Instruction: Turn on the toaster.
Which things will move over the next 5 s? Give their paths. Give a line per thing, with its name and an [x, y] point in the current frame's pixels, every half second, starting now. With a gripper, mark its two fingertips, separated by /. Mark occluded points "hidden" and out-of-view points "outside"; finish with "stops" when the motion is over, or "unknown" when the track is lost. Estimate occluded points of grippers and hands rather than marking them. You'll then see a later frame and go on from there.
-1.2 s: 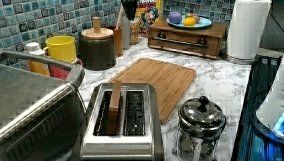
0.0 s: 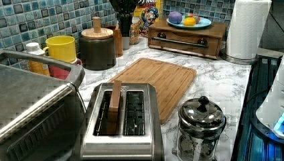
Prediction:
brown wooden toast slice: [114, 109] [114, 109] [114, 109] [114, 109] [114, 109] [114, 109] [114, 109] [113, 112] [113, 116] [112, 118] [109, 121]
black robot gripper: [125, 36]/[126, 35] [120, 40]/[121, 38] [121, 50]/[122, 48] [123, 61]/[124, 58] [122, 68]/[124, 66] [122, 75]/[123, 72] [123, 76]/[124, 73] [124, 83]/[125, 81] [125, 91]/[126, 89] [124, 94]/[125, 92] [125, 99]/[125, 97]

